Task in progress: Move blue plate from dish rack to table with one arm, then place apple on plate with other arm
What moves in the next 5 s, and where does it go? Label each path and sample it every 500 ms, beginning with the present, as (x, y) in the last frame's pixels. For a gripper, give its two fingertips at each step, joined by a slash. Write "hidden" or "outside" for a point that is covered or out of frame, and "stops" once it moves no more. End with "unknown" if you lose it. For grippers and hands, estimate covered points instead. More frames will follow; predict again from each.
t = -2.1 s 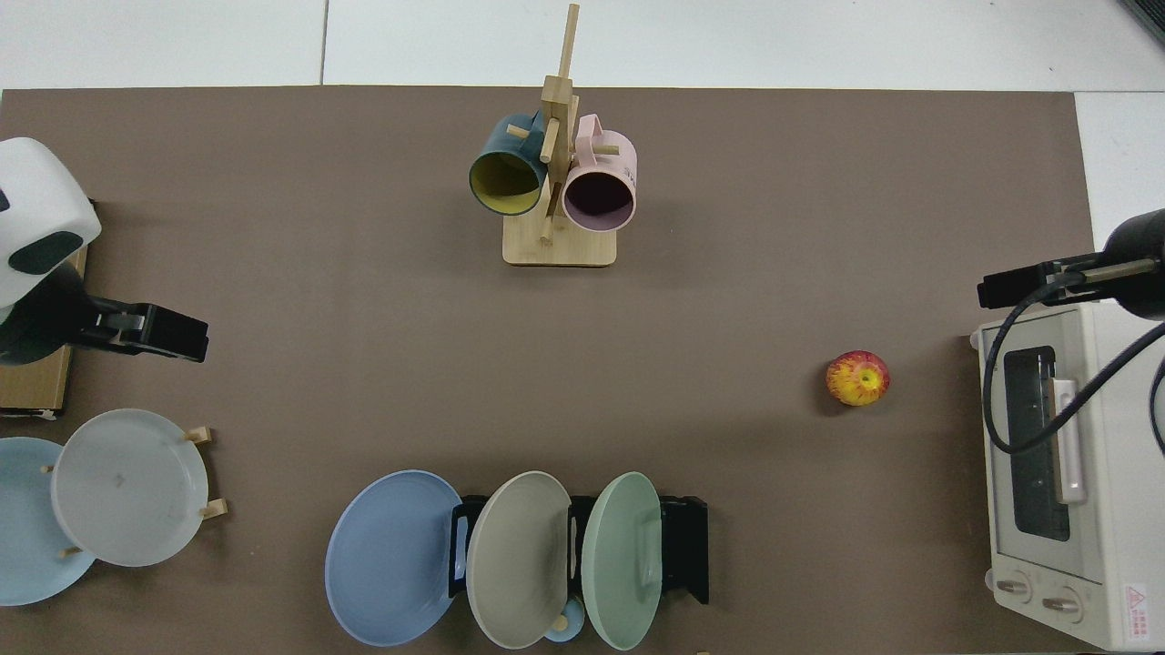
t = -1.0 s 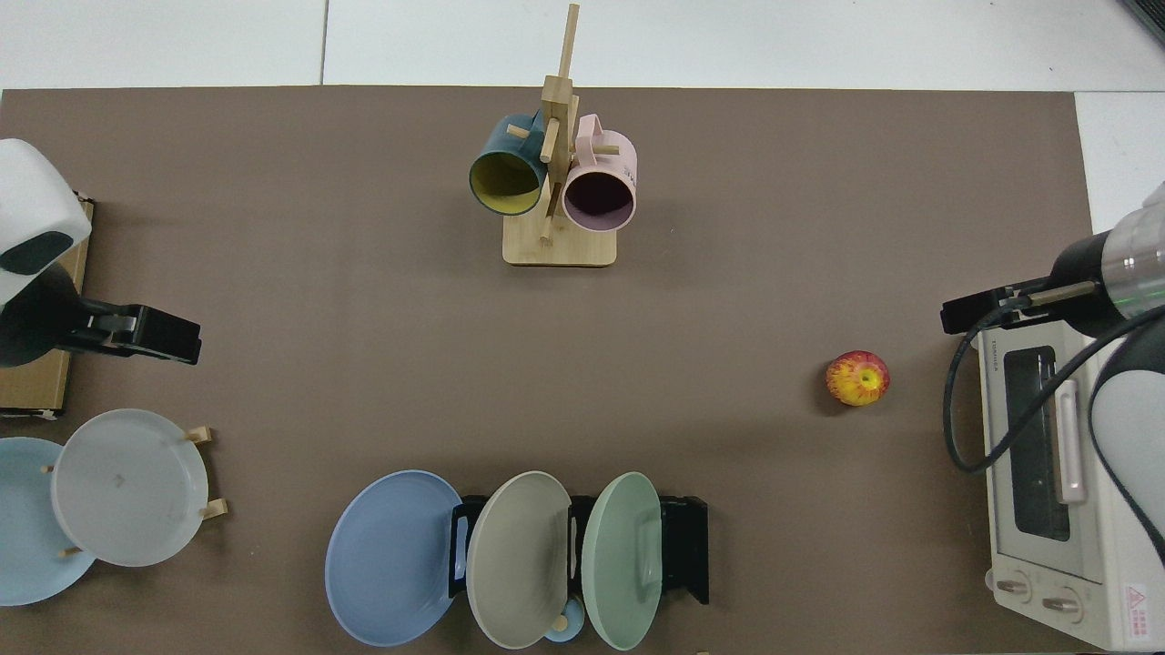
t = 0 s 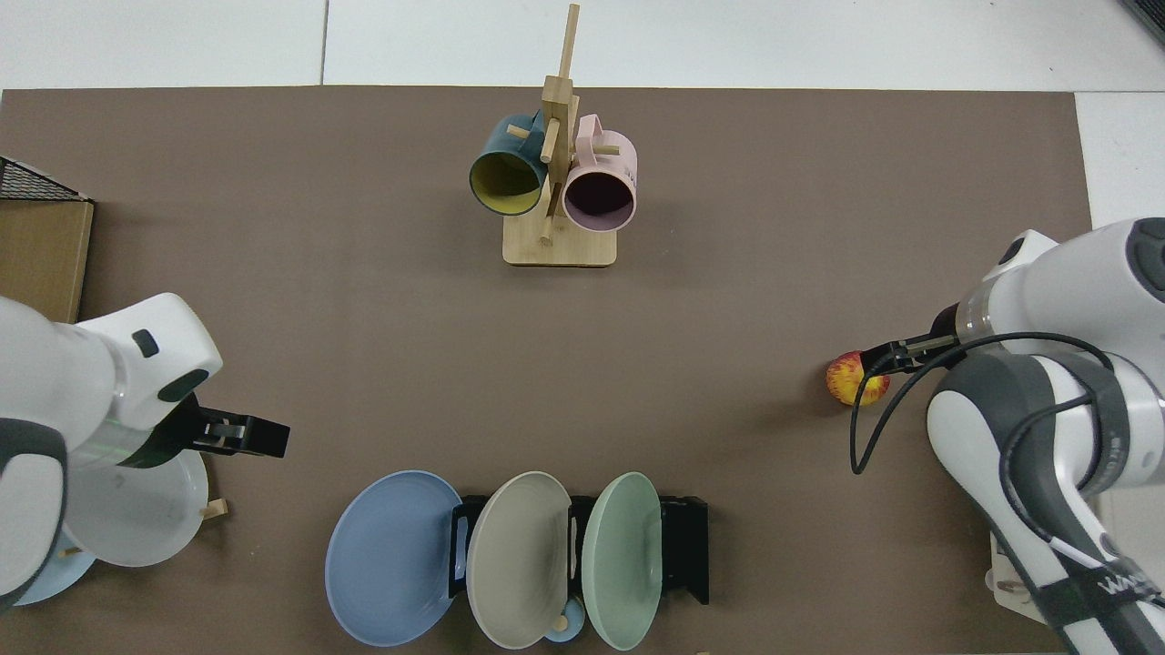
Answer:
blue plate: (395, 557) (395, 557) (395, 557) (402, 557) (368, 538) (343, 464) (419, 374) (502, 351) (550, 348) (561, 349) (561, 349)
red-yellow apple: (857, 378) (857, 378) (857, 378) (857, 378) (858, 378) (869, 371) (904, 347) (920, 339) (883, 345) (863, 349) (806, 363)
robot's left gripper: (274, 444)/(185, 435) (348, 500)/(273, 492) (379, 552)/(313, 541) (375, 556)/(355, 551) (326, 528)/(318, 526) (285, 463)/(276, 462) (366, 372)/(361, 373) (454, 351)/(449, 352) (504, 344)/(487, 348) (508, 341)/(471, 348) (426, 342)/(362, 337)
robot's right gripper: (943, 357)/(871, 369) (914, 365)/(847, 376) (889, 373)/(827, 382) (882, 379)/(820, 386) (875, 381)/(825, 388) (886, 379)/(835, 386) (927, 348)/(867, 356) (941, 345)/(878, 349) (900, 352)/(836, 354) (885, 356)/(821, 357) (830, 371)/(767, 372)

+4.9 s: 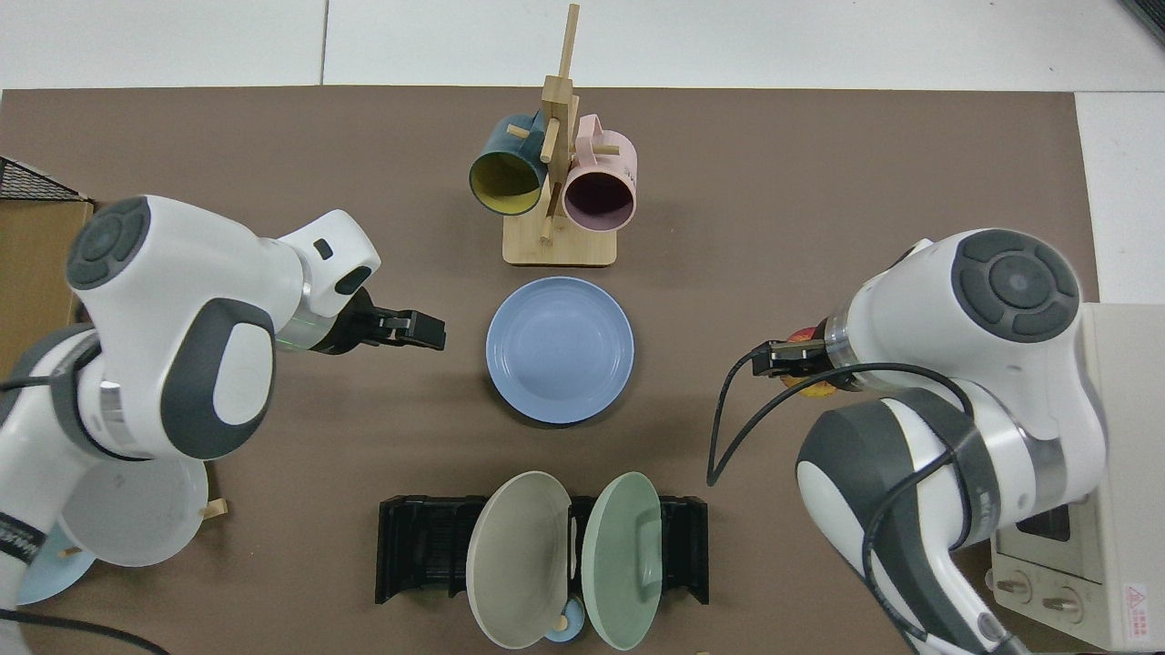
red-yellow apple: (817, 362) (712, 373) hidden hidden hidden hidden (562, 360) stops
robot's left gripper: (440, 341)/(382, 338) (324, 358)/(237, 343) (261, 353)/(162, 338) (258, 351)/(158, 336) (254, 348)/(153, 337) (240, 345)/(139, 337) stops
robot's right gripper: (838, 369)/(774, 369) (738, 383)/(678, 379) (630, 390)/(575, 381) (594, 394)/(542, 384) (587, 389)/(537, 379) (592, 376)/(541, 364) (596, 356)/(528, 339) (734, 297)/(658, 286) (889, 292)/(813, 294) (1005, 291)/(921, 293) (1053, 297)/(961, 300)

